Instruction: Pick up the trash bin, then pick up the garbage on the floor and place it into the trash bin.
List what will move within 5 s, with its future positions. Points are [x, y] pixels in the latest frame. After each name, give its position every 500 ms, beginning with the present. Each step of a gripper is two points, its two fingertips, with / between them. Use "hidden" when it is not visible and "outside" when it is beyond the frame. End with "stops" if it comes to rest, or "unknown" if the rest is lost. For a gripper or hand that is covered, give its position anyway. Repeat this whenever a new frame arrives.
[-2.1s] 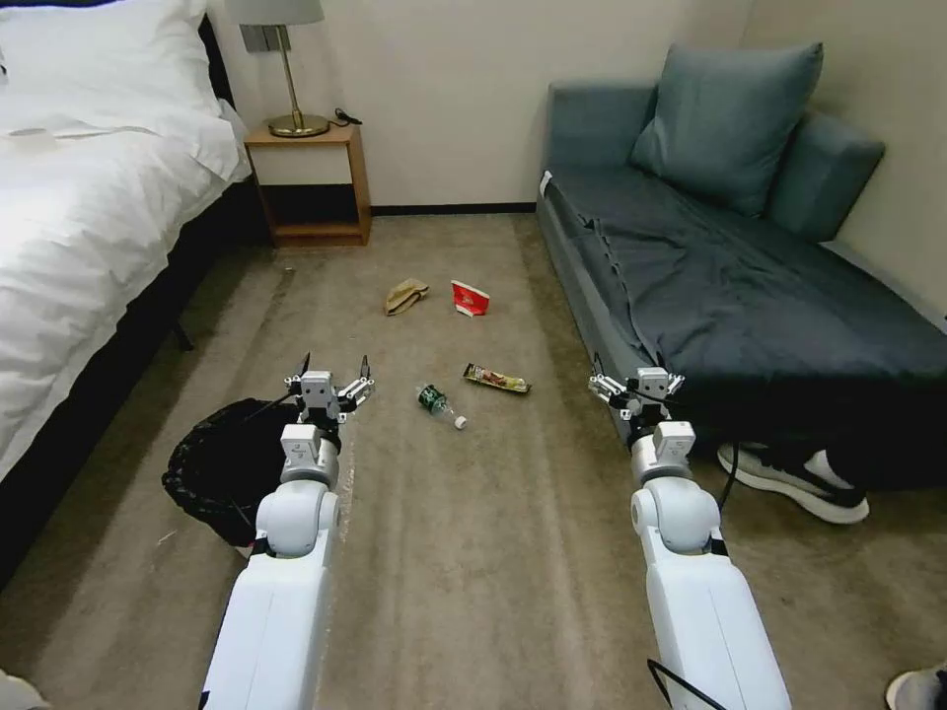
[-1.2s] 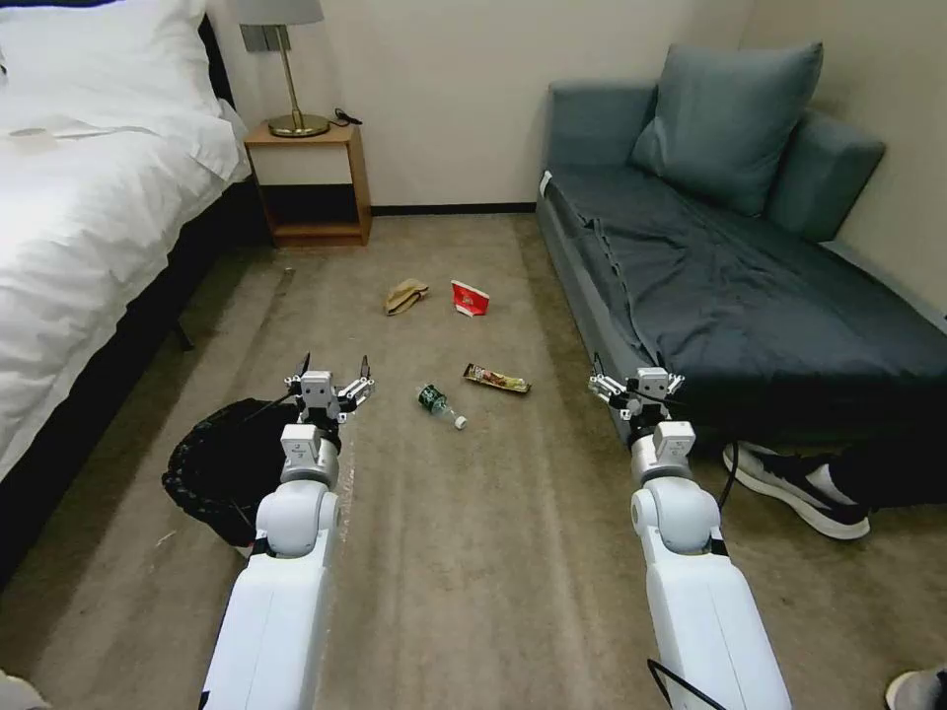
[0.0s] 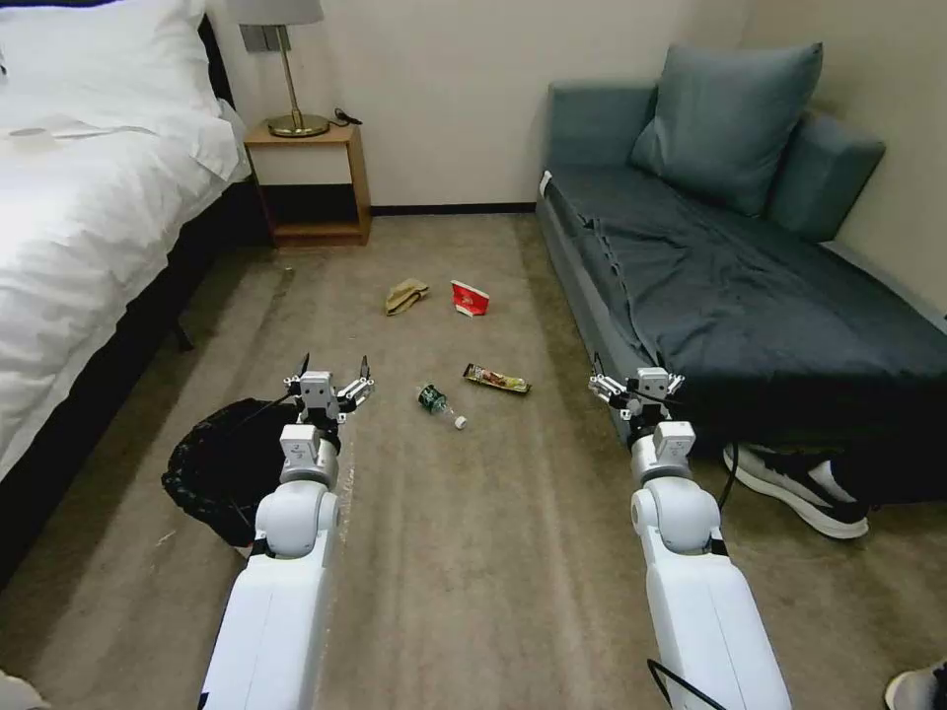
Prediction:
trash bin with black liner: [252, 482] [252, 482] [252, 482] [252, 482] [252, 482] [252, 482] [252, 482] [253, 479] [246, 464] [240, 448] [240, 433]
robot's left gripper: [305, 361]/[364, 361] [227, 340]/[300, 334] [180, 329]/[263, 329] [131, 380]/[205, 351] [121, 455]/[186, 419] [147, 505]/[203, 466] [179, 503]/[219, 470] [194, 499]/[210, 486] [199, 501]/[201, 499] [162, 445]/[165, 443] [159, 420]/[162, 419]
robot's right gripper: [656, 355]/[596, 356] [713, 352]/[641, 354] [716, 350]/[640, 351] [708, 359]/[634, 363] [701, 365]/[627, 370] [709, 375]/[633, 385] [698, 381]/[623, 394] [692, 382]/[618, 398] [697, 379]/[623, 383] [687, 373]/[611, 382] [681, 380]/[607, 388]

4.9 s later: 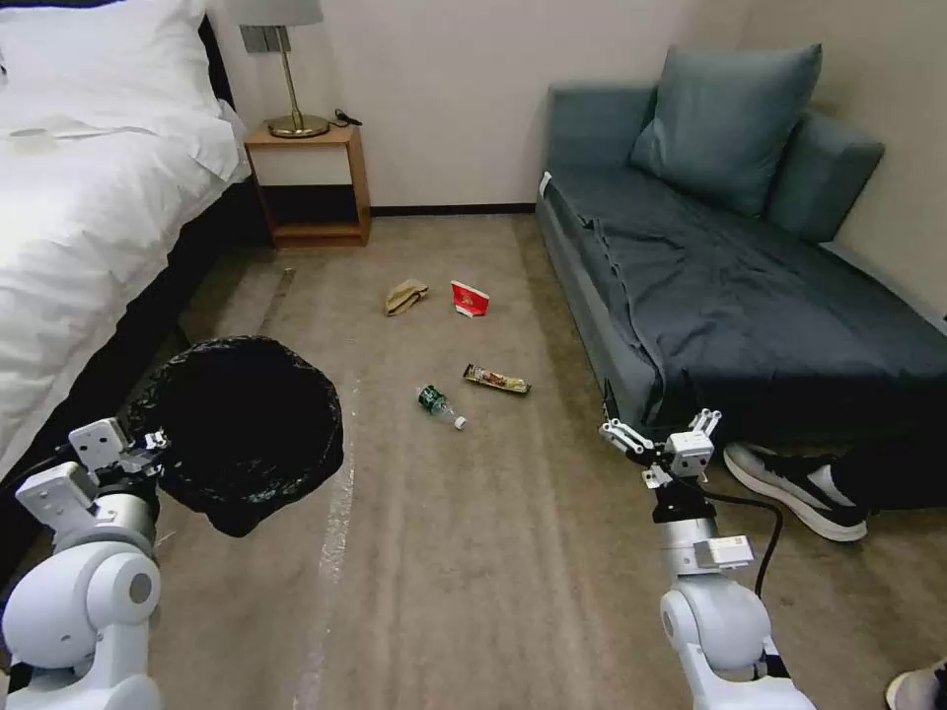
trash bin with black liner: [235, 433] [257, 429] [257, 420] [254, 420] [254, 420] [255, 420] [255, 422] [258, 424] [269, 428] [280, 432] [284, 436]
plastic bottle with green label: [440, 405] [440, 405] [440, 405] [438, 414] [438, 442] [436, 474] [434, 512] [432, 549] [430, 580] [429, 611] [428, 630]
yellow and brown snack wrapper: [497, 380] [497, 380] [497, 380] [498, 388] [500, 412] [502, 438] [505, 470] [508, 501] [510, 526] [512, 551] [513, 567]
crushed red paper cup: [471, 299] [471, 299] [471, 299] [469, 305] [471, 320] [472, 337] [472, 357] [472, 376] [472, 390] [472, 405] [472, 414]
robot's left gripper: [154, 424]/[157, 423] [176, 416]/[179, 415] [174, 406]/[177, 405] [168, 407]/[171, 406] [167, 407]/[171, 406] [169, 408]/[172, 407] [167, 407]/[171, 406] [171, 407]/[175, 406] [180, 417]/[183, 416] [203, 413]/[207, 412] [210, 416]/[213, 415]
robot's right gripper: [682, 376]/[606, 385] [683, 385]/[610, 392] [684, 388]/[611, 394] [682, 390]/[610, 397] [682, 391]/[610, 399] [680, 392]/[608, 400] [673, 395]/[601, 404] [670, 395]/[599, 405] [660, 399]/[591, 411] [594, 412]/[538, 439] [512, 487]/[479, 528]

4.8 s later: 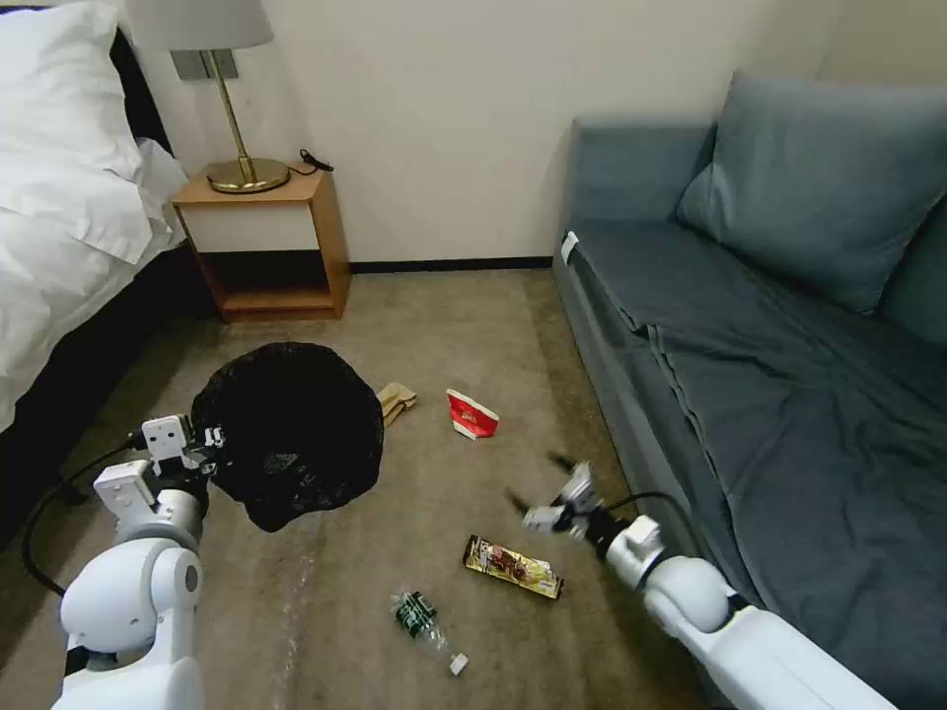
trash bin with black liner: [287, 435] [279, 438] [275, 443] [268, 454] [263, 453] [260, 453] [258, 453] [259, 454] [274, 464] [281, 463] [288, 461]
plastic bottle with green label: [428, 630] [428, 630] [428, 630] [428, 630] [426, 628] [430, 621] [436, 590] [434, 464] [373, 343] [319, 386] [277, 420]
robot's left gripper: [211, 417]/[214, 416] [198, 422]/[201, 421] [195, 426]/[198, 425] [185, 443]/[188, 442] [178, 441]/[181, 440] [176, 441]/[179, 440] [173, 442]/[177, 441] [179, 443]/[182, 442] [198, 455]/[201, 454] [211, 455]/[214, 454] [215, 452]/[218, 451]
robot's right gripper: [549, 456]/[508, 493] [464, 517]/[433, 559] [434, 580]/[395, 618] [417, 602]/[378, 644] [429, 599]/[393, 642] [430, 606]/[411, 630] [425, 584]/[417, 593] [433, 452]/[423, 457] [368, 334]/[355, 339] [282, 377]/[268, 385] [281, 413]/[257, 431]

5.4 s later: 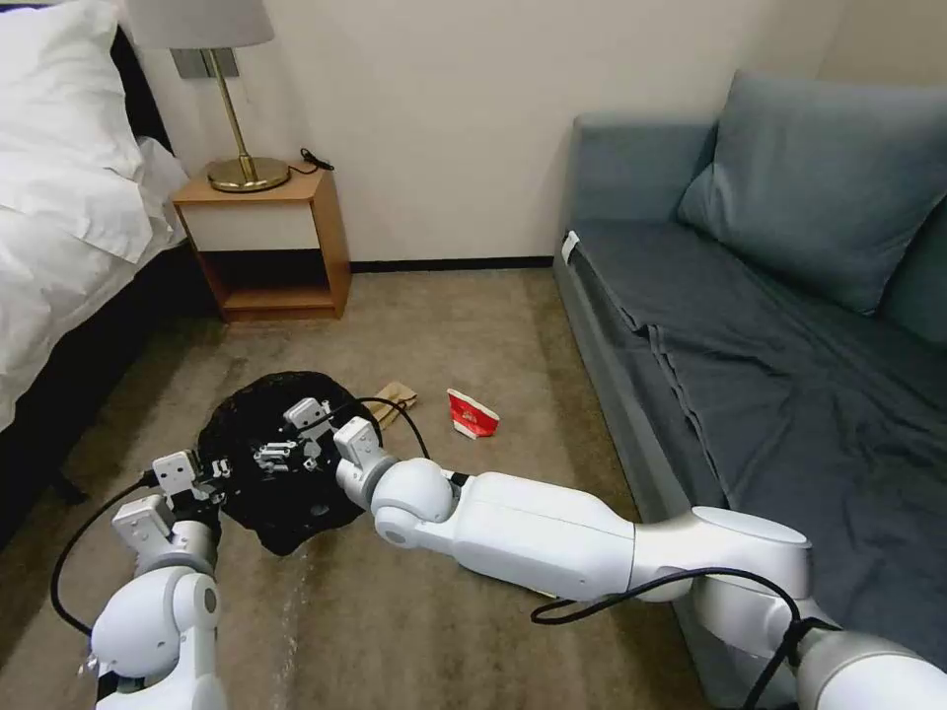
yellow and brown snack wrapper: [513, 567] [513, 567] [513, 567] [513, 567] [512, 569] [511, 571] [511, 568] [511, 564] [500, 520] [434, 433] [317, 375]
robot's right gripper: [298, 403]/[248, 439] [402, 322]/[352, 352] [488, 428]/[457, 463] [503, 509]/[479, 547] [502, 529]/[478, 567] [511, 535]/[486, 572] [506, 551]/[485, 582] [500, 556]/[493, 566] [498, 553]/[498, 553] [447, 396]/[447, 396] [324, 323]/[324, 323]

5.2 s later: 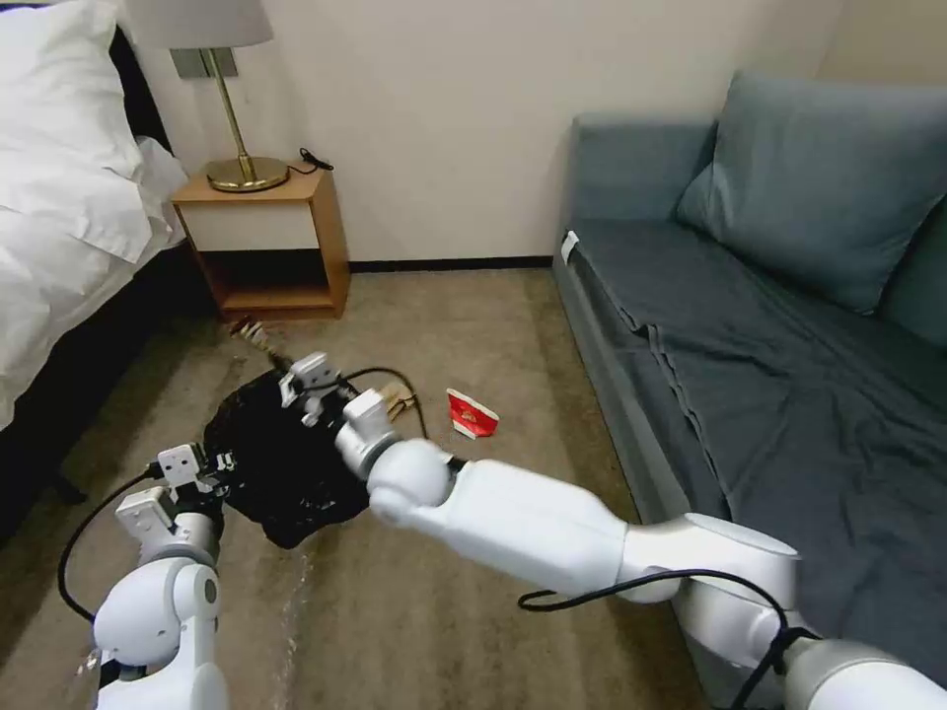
trash bin with black liner: [293, 456] [294, 452] [294, 448] [297, 447] [289, 449] [285, 450] [284, 448] [281, 446] [281, 442] stops
yellow and brown snack wrapper: [271, 352] [286, 391] [300, 429] [312, 454] [304, 456] [301, 456] [299, 454] [298, 452] [298, 449] [294, 449] [291, 451]
crushed red paper cup: [472, 414] [472, 414] [472, 414] [472, 414] [472, 414] [472, 414] [472, 424] [471, 441] [472, 462] [472, 485] [474, 510]
robot's left gripper: [224, 444]/[227, 443] [228, 443]/[230, 442] [226, 441]/[229, 440] [229, 433]/[232, 433] [219, 436]/[222, 435] [215, 439]/[218, 438] [215, 437]/[218, 436] [210, 436]/[213, 435] [208, 431]/[210, 430] stops
robot's right gripper: [273, 360]/[272, 360] [277, 422]/[272, 426] [290, 407]/[255, 431] [500, 312]/[442, 317] [591, 369]/[536, 371] [584, 375]/[529, 378] [583, 380]/[529, 384] [577, 382]/[523, 387] [575, 385]/[521, 392] [566, 391]/[512, 399] [559, 395]/[506, 403]

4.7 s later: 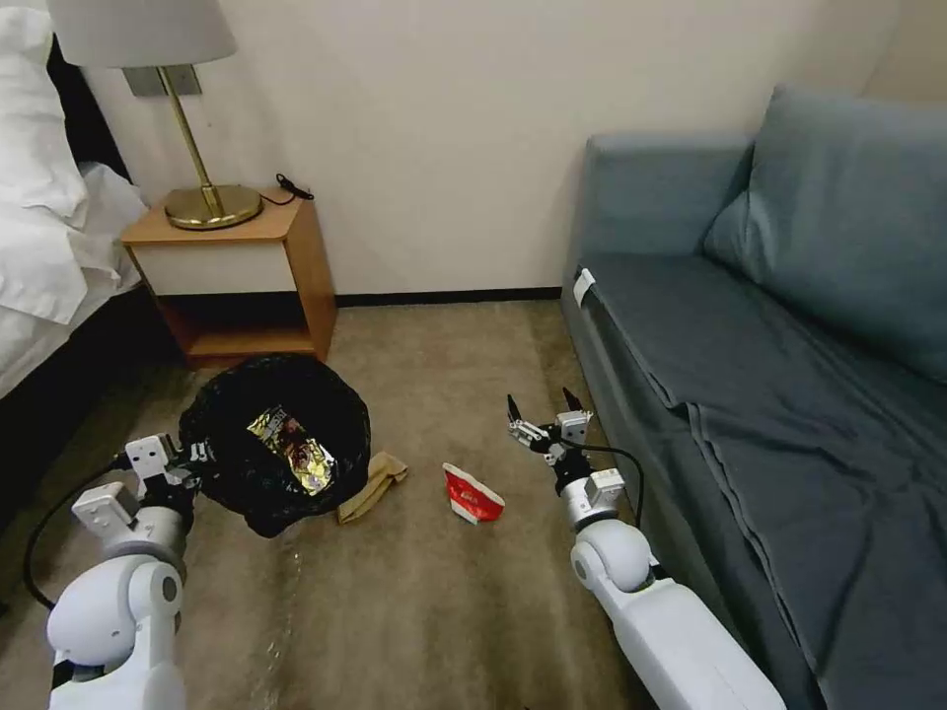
trash bin with black liner: [275, 442] [272, 444] [272, 442] [271, 442] [269, 447] [266, 451] [260, 450] stops
yellow and brown snack wrapper: [291, 450] [290, 451] [291, 449] [290, 450] [286, 454] [283, 458] [274, 456] stops
crushed red paper cup: [472, 494] [475, 521] [475, 561] [475, 586] [475, 586] [475, 586] [476, 586] [478, 586] [480, 586] [484, 580] [488, 572]
robot's left gripper: [202, 432]/[205, 431] [200, 434]/[202, 433] [199, 432]/[202, 431] [198, 434]/[201, 433] [199, 433]/[202, 432] [204, 443]/[207, 441] [188, 444]/[191, 443] stops
robot's right gripper: [562, 391]/[509, 399] [559, 395]/[506, 404] [558, 398]/[505, 407] [550, 400]/[497, 414] [532, 418]/[489, 448] [472, 498]/[441, 536] [473, 556]/[443, 593] [481, 559]/[454, 595] [495, 553]/[468, 589] [490, 559]/[473, 585] [485, 560]/[481, 566]

